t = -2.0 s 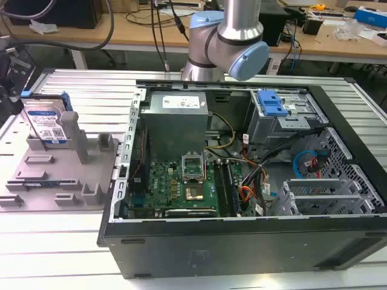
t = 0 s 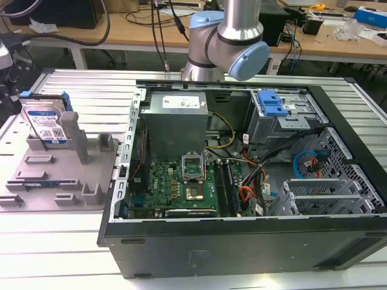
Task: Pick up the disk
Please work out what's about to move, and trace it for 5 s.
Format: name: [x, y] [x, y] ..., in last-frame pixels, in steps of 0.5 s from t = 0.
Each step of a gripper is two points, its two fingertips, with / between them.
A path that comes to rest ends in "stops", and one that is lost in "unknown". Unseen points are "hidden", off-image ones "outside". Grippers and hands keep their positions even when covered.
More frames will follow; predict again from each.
black two-finger gripper: [18, 112]/[0, 116] [24, 110]/[0, 115] [28, 109]/[0, 115] [28, 109]/[0, 118] [28, 109]/[0, 120] [28, 109]/[0, 122] [28, 109]/[3, 123] [28, 109]/[5, 124] [28, 109]/[7, 125] [28, 109]/[9, 126] [29, 109]/[13, 127]

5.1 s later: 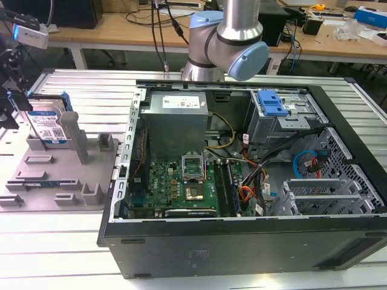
black two-finger gripper: [29, 109]/[14, 127] [31, 105]/[17, 122] [34, 100]/[20, 116] [37, 94]/[25, 109] [36, 89]/[24, 103] [33, 85]/[21, 98] stops

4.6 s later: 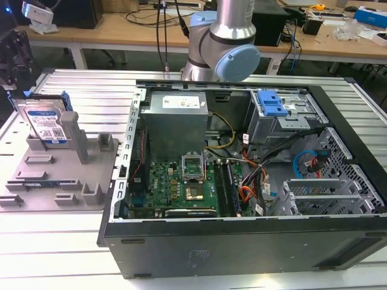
black two-finger gripper: [31, 86]/[20, 99] [32, 87]/[20, 100] [32, 89]/[21, 102] [32, 90]/[21, 103] [33, 92]/[21, 105] [33, 93]/[22, 106] [34, 95]/[23, 108] [34, 98]/[26, 108] [34, 100]/[27, 109] stops

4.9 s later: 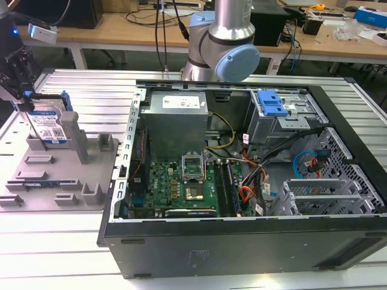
hard disk in blue caddy: [48, 123] [48, 123] [48, 123] [48, 123] [48, 123] [48, 122] [47, 120] [45, 112] [42, 105] [39, 97] [35, 88]
black two-finger gripper: [34, 101]/[28, 111] [35, 102]/[29, 111] [35, 102]/[29, 111] [35, 103]/[29, 112] [35, 103]/[29, 112] [35, 102]/[29, 111] [34, 100]/[28, 110] [30, 92]/[24, 101] [26, 84]/[20, 93] [22, 76]/[16, 85] [17, 66]/[11, 75]

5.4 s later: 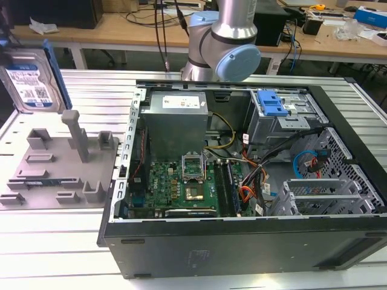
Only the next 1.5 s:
hard disk in blue caddy: [31, 79] [25, 61] [18, 44] [11, 29]
black two-finger gripper: [11, 57]/[5, 65] [3, 35]/[2, 44] outside outside

